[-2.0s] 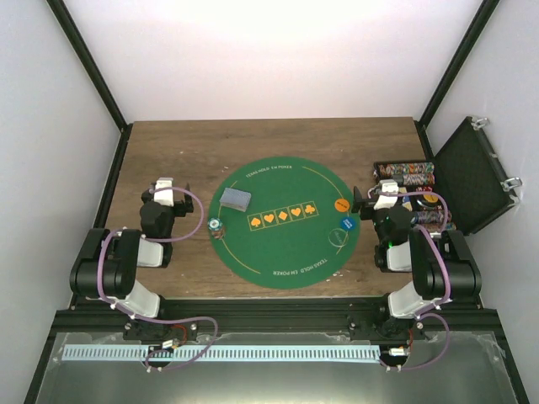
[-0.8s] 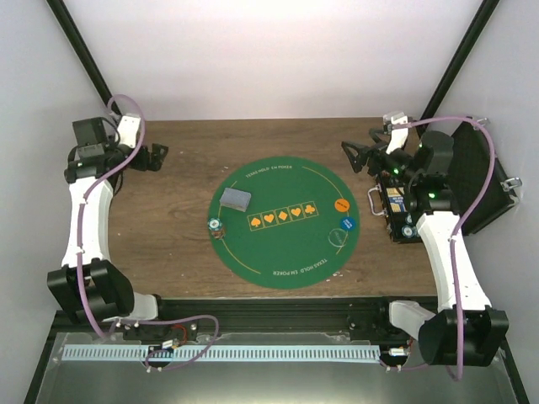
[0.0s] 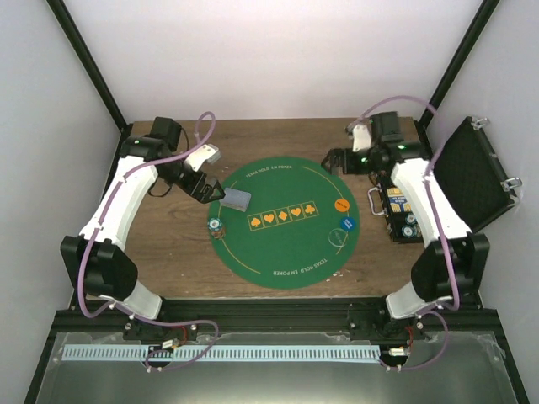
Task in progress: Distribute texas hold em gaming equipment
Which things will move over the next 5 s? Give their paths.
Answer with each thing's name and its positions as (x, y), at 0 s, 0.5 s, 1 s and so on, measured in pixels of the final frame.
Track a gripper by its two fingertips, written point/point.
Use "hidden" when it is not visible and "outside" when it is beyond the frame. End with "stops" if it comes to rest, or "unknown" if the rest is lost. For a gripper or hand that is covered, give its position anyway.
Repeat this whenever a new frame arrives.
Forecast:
clear round dealer button: (338, 237) (338, 237) (338, 237) (337, 238) (318, 227) (290, 257) (286, 257) (287, 229) (292, 192) (288, 181) (285, 181)
robot's left gripper: (204, 182)/(224, 196) (202, 184)/(222, 197) (202, 186)/(222, 199) (201, 186)/(222, 198) (201, 185)/(221, 198) (196, 183)/(217, 196) (195, 183)/(216, 195) (188, 180)/(210, 191) stops
robot's right gripper: (322, 165)/(349, 165) (322, 231)/(351, 231) (326, 236)/(352, 235) (328, 238)/(346, 237) (311, 225)/(329, 221) (280, 259)/(297, 249) (278, 260)/(295, 250) (279, 231)/(296, 223) (285, 190)/(303, 186) (281, 176)/(298, 171) (278, 181)/(294, 176)

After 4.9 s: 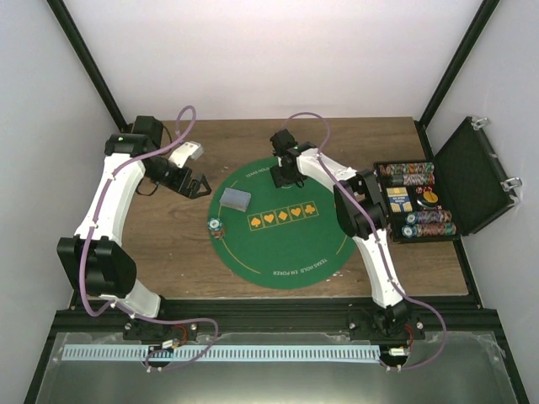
robot's right gripper: (279, 181)/(294, 176) (275, 177)/(291, 172) (302, 160)/(330, 157) (332, 200)/(360, 201) (335, 213)/(361, 214) (336, 215)/(361, 216) (335, 203)/(355, 203) (336, 208)/(356, 208) (339, 227)/(359, 228) (341, 226)/(358, 226) (339, 223)/(355, 222)

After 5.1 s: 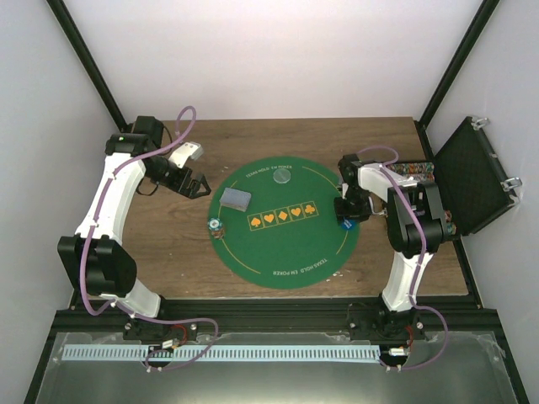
blue small blind button: (347, 223) (338, 231) (334, 238) (334, 240) (334, 240) (334, 240) (334, 240) (334, 240) (334, 240) hidden hidden
orange big blind button: hidden hidden hidden hidden (342, 208) (343, 208) (342, 210) (337, 211) (312, 225) (260, 271) (254, 269)
robot's right gripper: (340, 223)/(354, 222) (332, 231)/(346, 230) (325, 240)/(341, 240) (327, 201)/(355, 202) (330, 202)/(351, 202) (335, 208)/(352, 207) (335, 209)/(349, 208) (333, 208)/(347, 207) (299, 219)/(313, 214) (253, 276)/(263, 266) (248, 274)/(258, 264)

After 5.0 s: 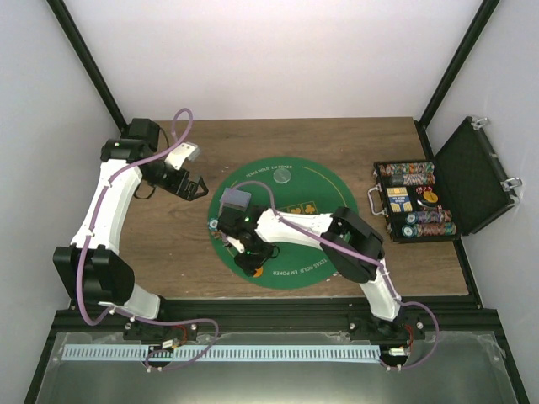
robot's left gripper: (183, 182)/(207, 192) (183, 182)/(207, 193) (184, 182)/(207, 193) (202, 206)/(221, 227) (208, 216)/(223, 235) (214, 226)/(220, 234) (210, 224)/(217, 233) (212, 217)/(219, 225) (247, 231)/(251, 242) (279, 250)/(281, 261) (284, 253)/(286, 264)
robot's right gripper: (248, 274)/(258, 263) (239, 278)/(260, 256) (244, 223)/(269, 203) (286, 193)/(314, 189) (283, 196)/(310, 193) (283, 200)/(310, 196) (283, 198)/(310, 194) (295, 192)/(323, 190) (330, 177)/(358, 181) (337, 175)/(366, 179) (344, 170)/(374, 173)

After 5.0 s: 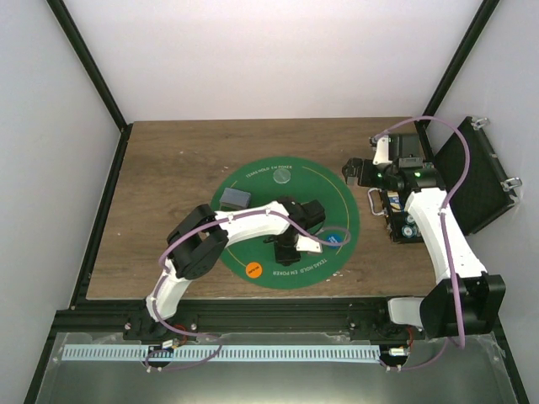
teal-topped poker chip stack: hidden hidden hidden (286, 255) (286, 255) hidden hidden (328, 222) (342, 218) (348, 218) (349, 219)
robot's left gripper: (284, 253)/(286, 264) (285, 248)/(287, 270) (258, 221)/(264, 244) (199, 200)/(219, 213) stops
robot's right gripper: (344, 169)/(374, 173) (345, 160)/(376, 162) (340, 154)/(370, 157) (270, 239)/(298, 231) (277, 260)/(300, 250) (281, 264)/(297, 256) (285, 261)/(296, 255) (313, 233)/(325, 230) (343, 214)/(355, 214) stops

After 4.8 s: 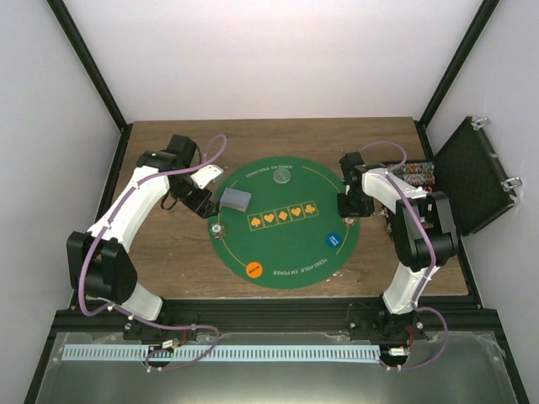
dark-topped poker chip stack: (217, 231) (217, 231) (217, 231) hidden hidden hidden hidden hidden hidden hidden (234, 257)
robot's left gripper: (198, 199)/(218, 213) (198, 200)/(217, 213) (204, 210)/(223, 228) (209, 216)/(226, 237) (212, 228)/(223, 243) (215, 230)/(222, 239) (228, 248)/(232, 258) (234, 253)/(236, 265) (235, 251)/(238, 273) (239, 244)/(243, 268) (233, 215)/(241, 239)
robot's right gripper: (346, 216)/(358, 215) (345, 223)/(357, 222) (339, 220)/(363, 220) (335, 212)/(365, 212) (336, 212)/(366, 211) (336, 212)/(366, 211) (336, 212)/(366, 211) (336, 211)/(366, 210) (336, 208)/(367, 206) (332, 201)/(363, 200) (314, 202)/(344, 196)

